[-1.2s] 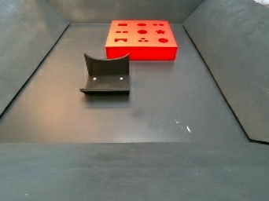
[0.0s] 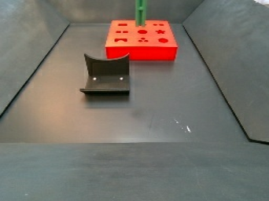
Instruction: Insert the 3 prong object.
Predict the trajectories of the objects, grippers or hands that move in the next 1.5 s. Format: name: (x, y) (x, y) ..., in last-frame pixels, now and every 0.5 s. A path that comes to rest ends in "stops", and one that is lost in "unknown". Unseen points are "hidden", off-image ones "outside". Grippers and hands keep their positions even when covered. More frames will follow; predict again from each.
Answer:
green three-prong peg: (141, 12) (142, 16) (142, 18) (143, 20)

